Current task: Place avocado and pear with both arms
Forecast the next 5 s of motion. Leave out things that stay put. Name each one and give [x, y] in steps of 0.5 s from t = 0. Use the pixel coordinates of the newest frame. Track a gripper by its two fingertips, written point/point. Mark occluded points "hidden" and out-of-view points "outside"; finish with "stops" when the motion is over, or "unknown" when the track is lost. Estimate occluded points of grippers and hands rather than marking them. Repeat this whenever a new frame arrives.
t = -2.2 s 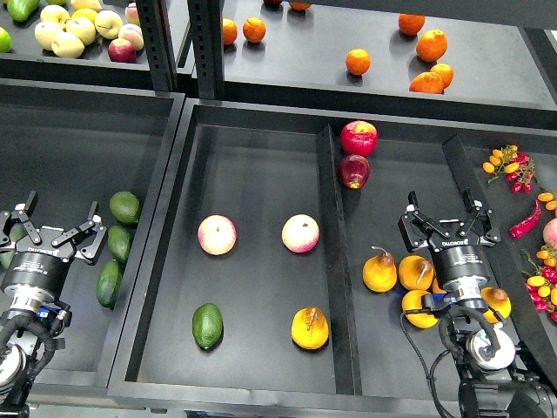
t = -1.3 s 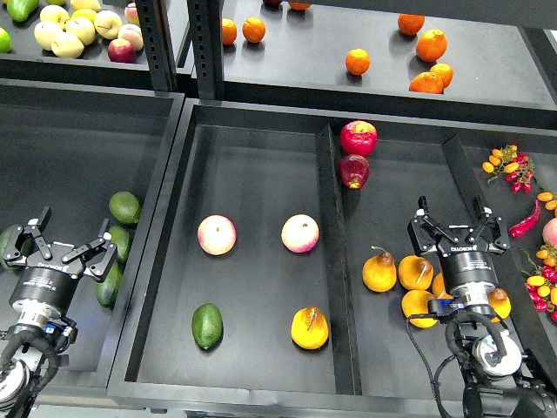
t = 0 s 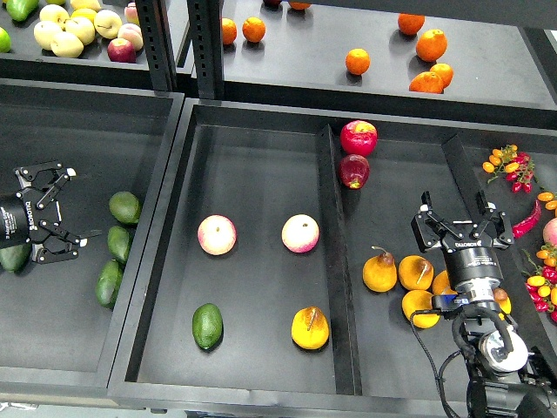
green avocado: [207, 326] [207, 326] [207, 326] [207, 326] [207, 326] [207, 326] [207, 326] [207, 326] [207, 326] [211, 326] [218, 322]
robot's left gripper: [92, 189]/[93, 240] [134, 219]/[105, 257] [195, 236]/[158, 262] [214, 272]/[174, 292] [210, 297]/[170, 315] [199, 297]/[158, 315] [199, 306]/[159, 324] [212, 307]/[172, 325] [218, 310]/[179, 327] [216, 315]/[186, 329] [216, 313]/[193, 327]
robot's right gripper: [479, 200]/[431, 199] [503, 149]/[453, 145] [504, 135]/[454, 129] [504, 141]/[454, 136] [510, 136]/[459, 131] [511, 134]/[461, 128] [513, 131]/[462, 125] [513, 131]/[462, 126] [511, 131]/[460, 126] [511, 134]/[460, 128] [510, 142]/[460, 137]

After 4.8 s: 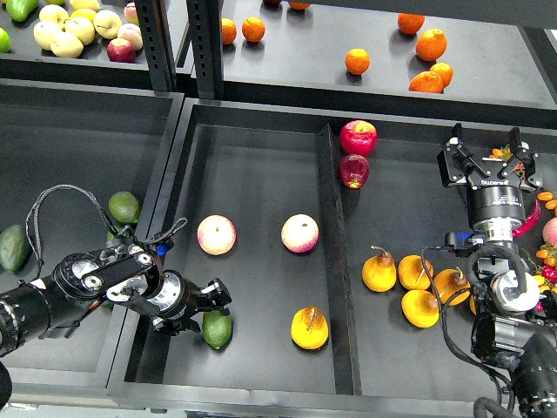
green avocado: [217, 327] [220, 311] [154, 257] [74, 223] [49, 234] [45, 235] stops
robot's left gripper: [216, 316]/[193, 329] [218, 300]/[197, 314] [154, 233]/[134, 250] [54, 213]/[36, 236] [37, 227]/[20, 252] [53, 219]/[27, 258] [58, 220]/[32, 259] [65, 220]/[39, 258] [72, 222]/[46, 261] [75, 220]/[49, 258] [73, 217]/[49, 256]
robot's right gripper: [510, 141]/[460, 136] [510, 146]/[459, 140] [509, 146]/[459, 140] [507, 144]/[457, 138] [508, 139]/[457, 134] [494, 138]/[443, 139] [426, 128]/[395, 172] [363, 213]/[363, 260] [326, 262]/[335, 308] [324, 281]/[334, 327] [322, 288]/[331, 330]

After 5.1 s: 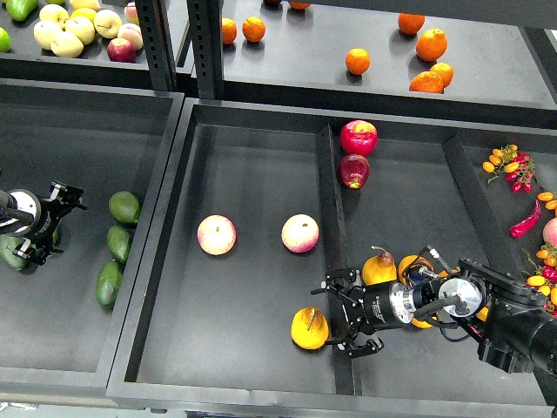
yellow pear: [310, 328] [310, 328] [310, 328] [311, 329] [319, 331] [312, 314] [316, 282] [376, 256] [395, 289] [417, 334] [416, 349]
robot's right gripper: [322, 288]/[330, 329] [312, 292]/[319, 330] [312, 303]/[316, 335] [314, 309]/[316, 333] [310, 323]/[310, 325] [308, 294]/[308, 295] [325, 246]/[324, 247] [383, 236]/[382, 238] [409, 274]/[408, 276] [421, 315]/[420, 316] [423, 331]/[422, 333]

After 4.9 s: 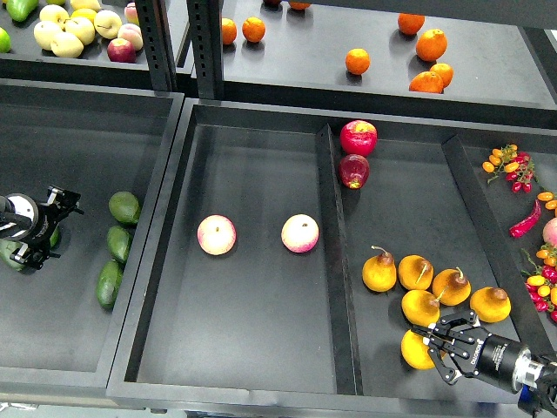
green avocado: [44, 234] [44, 234] [44, 234] [44, 234] [44, 234] [44, 234] hidden [41, 236] [43, 234] [55, 227] [67, 220]
yellow pear: [419, 348] [400, 350] [395, 348] [393, 347] [393, 347] [393, 347] [393, 347] [392, 347] [393, 347] [399, 351] [405, 353]
robot's left gripper: [70, 221]/[46, 261] [70, 222]/[45, 261] [71, 218]/[47, 257] [98, 179]/[98, 223] [109, 112]/[143, 146] [63, 97]/[111, 119] [59, 181]/[105, 186] [62, 261]/[107, 259] [62, 308]/[106, 302] [70, 300]/[115, 296] [82, 255]/[126, 254]
robot's right gripper: [424, 328]/[423, 330] [419, 332]/[414, 342] [437, 301]/[419, 344] [470, 213]/[436, 249] [416, 130]/[370, 149] [434, 96]/[385, 109] [461, 133]/[411, 137] [477, 202]/[429, 201] [477, 240]/[431, 239] stops

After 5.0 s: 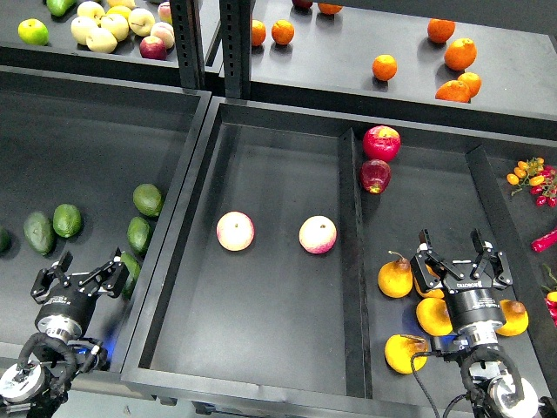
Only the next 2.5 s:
green avocado: [67, 220] [50, 229] hidden hidden [46, 233] [46, 233]
yellow pear: [406, 354] [398, 350] stops
robot's left gripper: [82, 256]/[126, 256] [77, 238]/[122, 239] [48, 188]/[97, 187] [39, 172]/[93, 171] [16, 170]/[74, 169] [20, 184]/[78, 184]
robot's right gripper: [473, 239]/[427, 237] [474, 237]/[427, 236] [473, 235]/[427, 234] [474, 232]/[428, 231] [475, 224]/[428, 224] [475, 209]/[428, 209]

